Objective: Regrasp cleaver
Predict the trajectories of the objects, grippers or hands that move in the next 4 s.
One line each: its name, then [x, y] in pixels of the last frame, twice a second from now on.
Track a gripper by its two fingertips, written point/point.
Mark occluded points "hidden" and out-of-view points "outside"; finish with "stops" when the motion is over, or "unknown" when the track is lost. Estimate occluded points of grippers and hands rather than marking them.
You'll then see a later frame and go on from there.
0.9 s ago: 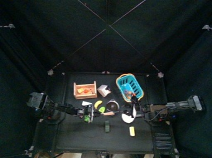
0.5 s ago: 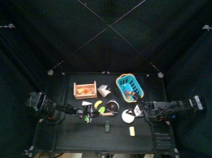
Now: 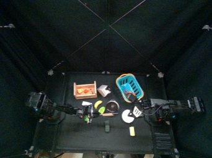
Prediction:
wooden-handled toy cleaver: [108, 114] [108, 115] [108, 116] [108, 116] [108, 116] [108, 117] stops
robot's left gripper: [102, 113]/[101, 116] [101, 114]/[101, 117] [101, 114]/[101, 117] [101, 114]/[101, 117] [101, 114]/[101, 117] [102, 115]/[102, 118] [102, 115]/[102, 118] [101, 118]/[101, 121] [102, 118]/[102, 121]
robot's right gripper: [127, 114]/[130, 109] [122, 116]/[122, 109] [118, 119]/[117, 112] [117, 118]/[117, 113] [117, 117]/[117, 114] [117, 118]/[117, 116] [116, 118]/[116, 116] stops

